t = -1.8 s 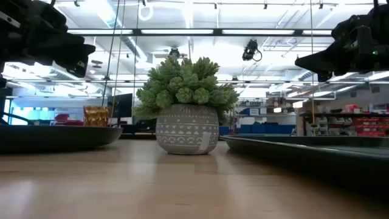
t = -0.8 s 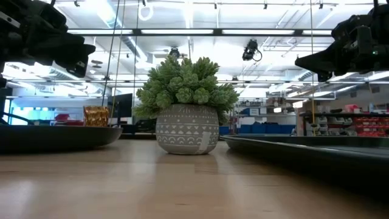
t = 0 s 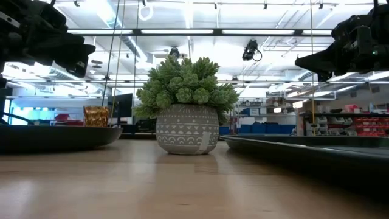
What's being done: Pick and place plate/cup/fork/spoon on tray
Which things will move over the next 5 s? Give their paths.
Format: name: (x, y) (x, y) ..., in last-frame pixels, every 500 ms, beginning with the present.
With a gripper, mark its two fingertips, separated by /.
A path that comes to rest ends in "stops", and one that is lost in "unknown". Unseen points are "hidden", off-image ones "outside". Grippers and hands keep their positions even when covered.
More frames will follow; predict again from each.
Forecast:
green plant in patterned grey pot: (187, 106) (187, 106) (187, 106) (187, 106) (187, 106) (187, 106) (187, 106) (187, 106) (187, 106) (188, 100) (191, 94)
robot's left gripper: (94, 49)/(84, 42) (94, 49)/(84, 42) (94, 44)/(84, 36) (102, 30)/(96, 16) (124, 34)/(122, 24) (177, 45)/(177, 27) (203, 57)/(210, 40) (191, 81)/(191, 76) (190, 80)/(190, 79) (195, 70)/(194, 69) (194, 75)/(194, 76)
robot's right gripper: (295, 63)/(295, 64) (295, 63)/(295, 64) (295, 63)/(294, 64) (294, 57)/(293, 57) (295, 46)/(295, 47) (286, 54)/(286, 56) (286, 68)/(286, 69) (286, 69)/(286, 71) (286, 70)/(286, 71) (288, 82)/(289, 84) (297, 80)/(298, 81)

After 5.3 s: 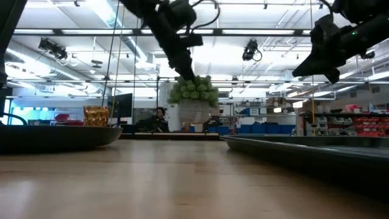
green plant in patterned grey pot: (193, 101) (197, 107) (201, 114) (203, 119) (196, 121) (194, 121) stops
black rectangular tray: (331, 156) (331, 156) (331, 156) (331, 156) (331, 156) (331, 156) (331, 156) (331, 156) (331, 156) (327, 148) (310, 124)
robot's left gripper: (196, 81)/(196, 82) (202, 98)/(202, 99) (202, 105)/(203, 106) (198, 105)/(199, 106) (196, 104)/(196, 105) (189, 100)/(193, 104) (166, 64)/(172, 62) (136, 53)/(137, 51) (117, 29)/(113, 22) (108, 9)/(103, 1) outside
robot's right gripper: (291, 77)/(292, 77) (280, 77)/(280, 78) (276, 75)/(276, 76) (274, 76)/(274, 76) (274, 77)/(274, 78) (265, 79)/(266, 80) (240, 88)/(250, 100) (208, 115)/(226, 121) (214, 142)/(234, 143) (220, 146)/(227, 146) (179, 103)/(181, 103)

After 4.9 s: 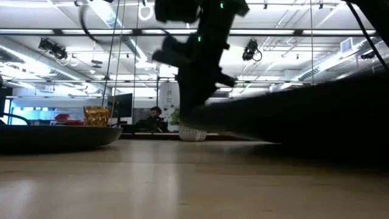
black rectangular tray: (313, 117) (298, 153) (298, 153) (295, 153) (292, 154) (289, 154) (264, 142) (234, 126) (199, 127) (214, 128) (214, 145)
dark round plate: (49, 139) (49, 139) (49, 139) (49, 139) (49, 139) (49, 139) (45, 130) (41, 119) (27, 111) (23, 113) (23, 124)
robot's left gripper: (113, 1)/outside outside outside (107, 13)/outside outside outside outside outside outside outside outside
robot's right gripper: (184, 113)/(188, 114) (179, 92)/(178, 92) (164, 60)/(168, 66) (215, 105)/(229, 110) (246, 128)/(266, 130) (217, 146)/(243, 149) (244, 155)/(246, 153) (260, 124)/(255, 124) (220, 125)/(219, 124) (213, 126)/(213, 126) (214, 113)/(206, 114)

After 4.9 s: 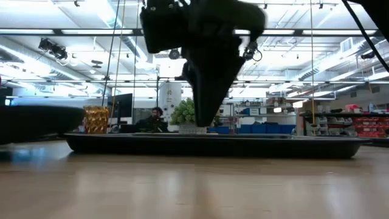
dark round plate: (23, 123) (23, 125) (23, 123) (23, 124) (25, 125) (46, 123) (107, 125) (168, 127) (215, 129) (214, 132) (199, 133)
robot's left gripper: outside outside (92, 30)/(97, 21) (30, 118)/(24, 119) (42, 134)/(33, 131) (16, 128)/(15, 128) (124, 58)/(124, 58) (159, 110)/(160, 110) (163, 129)/(164, 128) (160, 128)/(165, 127) (128, 131)/(141, 131)
robot's right gripper: (210, 122)/(204, 123) (222, 22)/(215, 32) outside/(240, 17) (221, 33)/(229, 46) (215, 42)/(225, 54) (233, 43)/(240, 53) (252, 11)/(254, 25) (274, 7)/(274, 21) (273, 4)/(274, 18) (268, 8)/(270, 21) (262, 17)/(266, 28)

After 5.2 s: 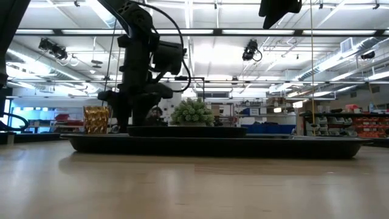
black rectangular tray: (216, 145) (216, 145) (216, 145) (216, 145) (216, 145) (215, 145) (208, 146) (198, 146) stops
dark round plate: (187, 133) (194, 133) (194, 133) (194, 133) (200, 133) (200, 133) (196, 133) (189, 133) (187, 133) (201, 133) (205, 133)
robot's left gripper: (125, 132)/(137, 131) (147, 123)/(160, 119) (136, 116)/(147, 113) (132, 132)/(133, 132) (136, 137)/(136, 137) (85, 139)/(86, 139) (48, 141)/(48, 141) (75, 116)/(75, 116) (112, 128)/(112, 128) (135, 133)/(135, 133) (129, 101)/(129, 101)
robot's right gripper: (262, 17)/(265, 29) (259, 22)/(262, 31) (261, 18)/(264, 29) (265, 16)/(268, 28) (265, 17)/(267, 29) (265, 18)/(268, 29) (268, 20)/(269, 30) (276, 32)/(277, 40) (273, 28)/(278, 37) (286, 40)/(292, 46) (295, 99)/(308, 96)

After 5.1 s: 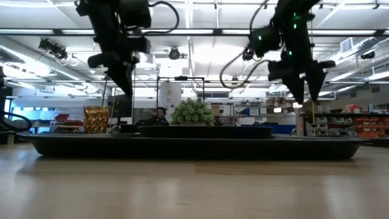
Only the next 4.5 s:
metal spoon with wooden handle: hidden hidden hidden hidden hidden hidden (292, 127) (269, 98) (239, 86) (208, 73)
robot's left gripper: (131, 94)/(131, 94) (145, 84)/(145, 84) (147, 83)/(147, 83) (146, 83)/(146, 83) (141, 86)/(142, 86) (140, 70)/(140, 70) (135, 61)/(136, 60) (138, 58)/(145, 50) (154, 47)/(156, 34) (166, 51)/(170, 41)
robot's right gripper: (301, 106)/(314, 102) (307, 121)/(317, 117) (309, 141)/(317, 137) (309, 141)/(315, 138) (308, 144)/(310, 144) (305, 143)/(306, 143) (286, 128)/(286, 128) (254, 90)/(254, 89) (219, 62)/(219, 62) (196, 64)/(197, 64)

